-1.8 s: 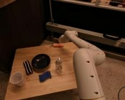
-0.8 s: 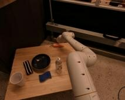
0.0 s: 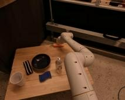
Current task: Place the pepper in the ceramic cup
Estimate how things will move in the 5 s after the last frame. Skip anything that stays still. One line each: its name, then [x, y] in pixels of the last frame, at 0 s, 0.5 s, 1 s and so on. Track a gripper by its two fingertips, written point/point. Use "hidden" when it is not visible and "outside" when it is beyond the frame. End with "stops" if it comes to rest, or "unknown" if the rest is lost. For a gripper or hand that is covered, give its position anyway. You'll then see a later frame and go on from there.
orange-red pepper: [58, 46] [56, 49] [54, 52] [55, 54] stops
robot gripper: [57, 43]/[59, 44] [56, 46]/[58, 48] [55, 49]/[57, 51] [55, 49]/[56, 53] [57, 46]/[59, 49] [56, 43]/[62, 47] [53, 43]/[62, 46] [52, 46]/[62, 47] [51, 50]/[60, 49] [52, 51]/[59, 50] [52, 52]/[58, 51]

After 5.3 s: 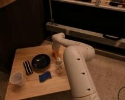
orange-red pepper: [55, 53] [54, 53] [55, 48] [51, 48] [48, 49] [43, 52] [32, 60] [19, 67] [6, 73] [7, 71] [8, 72]
robot gripper: [53, 52]/[58, 52] [52, 52]/[56, 52] [53, 47]/[57, 47] [49, 45]/[51, 46] [45, 46]/[47, 47] [40, 49]/[41, 51] [29, 56]/[30, 59] [14, 64]/[16, 68] [0, 69]/[2, 74] [2, 68]/[4, 72] [4, 69]/[5, 73]

